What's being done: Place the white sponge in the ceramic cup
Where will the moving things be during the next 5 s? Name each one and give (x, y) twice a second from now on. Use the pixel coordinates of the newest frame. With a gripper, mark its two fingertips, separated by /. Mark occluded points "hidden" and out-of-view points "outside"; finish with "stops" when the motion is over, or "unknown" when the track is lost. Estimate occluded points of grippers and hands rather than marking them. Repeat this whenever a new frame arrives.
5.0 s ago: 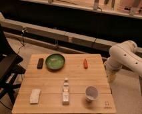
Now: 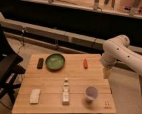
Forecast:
robot's right gripper: (105, 78)/(101, 63) (104, 77)/(99, 62) (101, 76)/(97, 61) (99, 75)/(94, 60) (95, 74)/(89, 60) (90, 73)/(83, 59) (87, 72)/(77, 59) (83, 70)/(72, 58) (79, 69)/(69, 57) (76, 69)/(64, 58) (73, 69)/(62, 58)

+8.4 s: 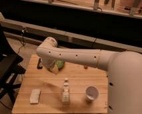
robot's right gripper: (56, 74)/(42, 67) (55, 75)/(41, 68) (55, 76)/(40, 70) (53, 78)/(39, 71) (52, 79)/(37, 73) (50, 80)/(36, 74) (49, 81)/(35, 76) (48, 82)/(33, 78) (47, 83)/(32, 79) (46, 85)/(31, 81) (45, 86)/(30, 83)

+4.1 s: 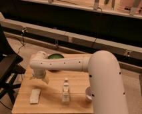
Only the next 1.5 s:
robot's right gripper: (47, 84)/(32, 80) (46, 85)/(30, 82) (45, 86)/(30, 83) (44, 87)/(30, 84)

